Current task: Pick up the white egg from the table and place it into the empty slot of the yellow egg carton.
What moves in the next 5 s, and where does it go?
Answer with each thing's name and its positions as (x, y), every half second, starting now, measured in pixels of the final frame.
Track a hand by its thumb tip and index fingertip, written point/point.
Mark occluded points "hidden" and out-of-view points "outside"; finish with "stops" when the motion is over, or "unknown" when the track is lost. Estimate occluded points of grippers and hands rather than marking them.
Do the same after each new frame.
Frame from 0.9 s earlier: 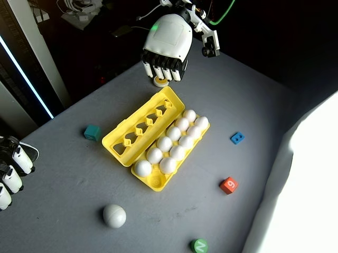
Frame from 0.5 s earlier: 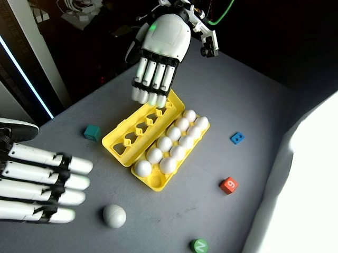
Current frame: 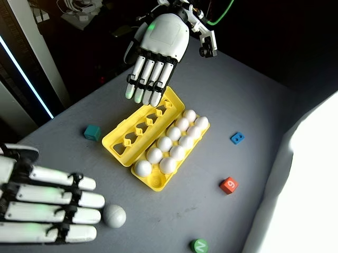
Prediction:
left robot hand: (38, 154)/(95, 185) (68, 195)/(109, 216) (89, 208)/(130, 220) (99, 212)/(139, 219) (103, 214)/(142, 218) (105, 216)/(140, 220) (105, 217)/(133, 220) (105, 217)/(127, 218) (105, 217)/(125, 217) (110, 213)/(131, 213) (149, 192)/(170, 192)

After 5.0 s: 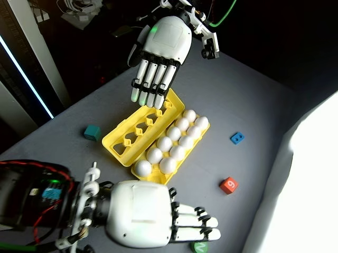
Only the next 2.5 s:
left robot hand: (148, 193)/(170, 194) (157, 175)/(177, 173) (153, 176)/(173, 174) (146, 173)/(166, 174) (135, 164)/(156, 174) (124, 155)/(147, 173)
right robot hand: (129, 66)/(134, 102) (130, 66)/(134, 102) (130, 66)/(134, 102) (130, 67)/(135, 102) (132, 67)/(138, 102) (134, 67)/(141, 102)

